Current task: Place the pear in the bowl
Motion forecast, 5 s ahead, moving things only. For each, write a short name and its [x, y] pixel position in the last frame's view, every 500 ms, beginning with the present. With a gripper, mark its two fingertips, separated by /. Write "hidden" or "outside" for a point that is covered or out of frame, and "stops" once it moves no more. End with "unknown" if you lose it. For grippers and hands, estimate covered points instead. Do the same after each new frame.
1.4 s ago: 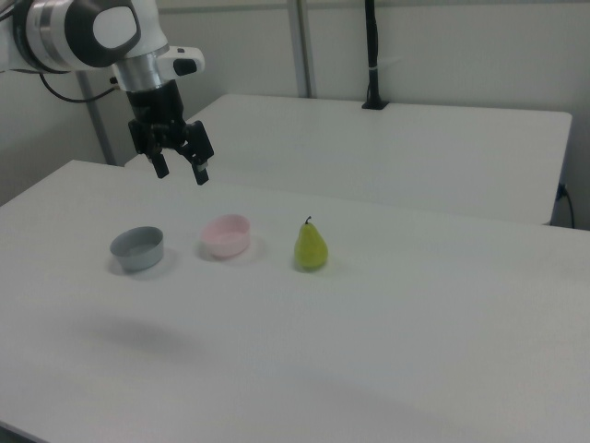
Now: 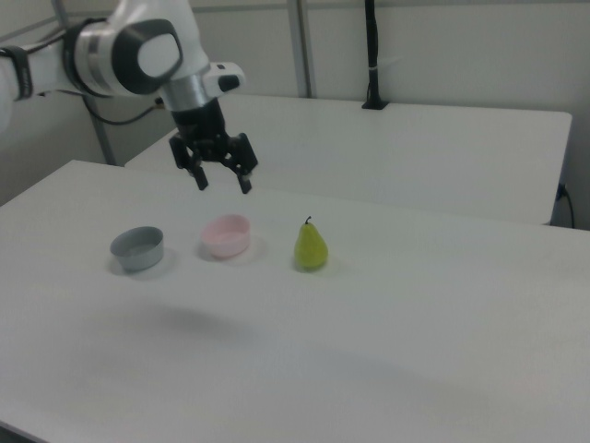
green pear: [311, 247] [311, 247] [311, 247] [312, 247] [313, 245] [308, 208] [285, 202] [257, 205] [229, 208] [222, 215] [220, 223]
gripper: [247, 191]/[207, 188] [299, 223]/[261, 219] [323, 244]/[287, 240] [330, 251]/[296, 246] [329, 248]/[301, 245] [326, 211]/[298, 207] [287, 191]/[261, 185] [238, 196]/[215, 190] [237, 211]/[215, 205] [237, 223]/[215, 217] [233, 227]/[210, 221]

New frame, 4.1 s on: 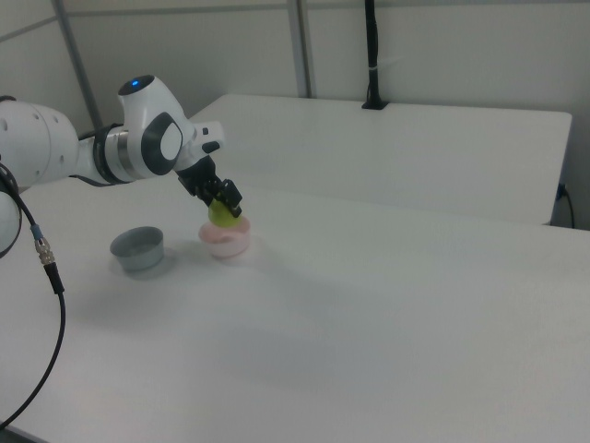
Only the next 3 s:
green pear: [223, 209] [221, 217] [219, 225] [219, 229] stops
gripper: [238, 214]/[215, 208] [235, 225]/[213, 219] [234, 227]/[209, 220] [237, 225]/[209, 217] [232, 201]/[205, 193] [224, 182]/[191, 175] [214, 173]/[176, 167]

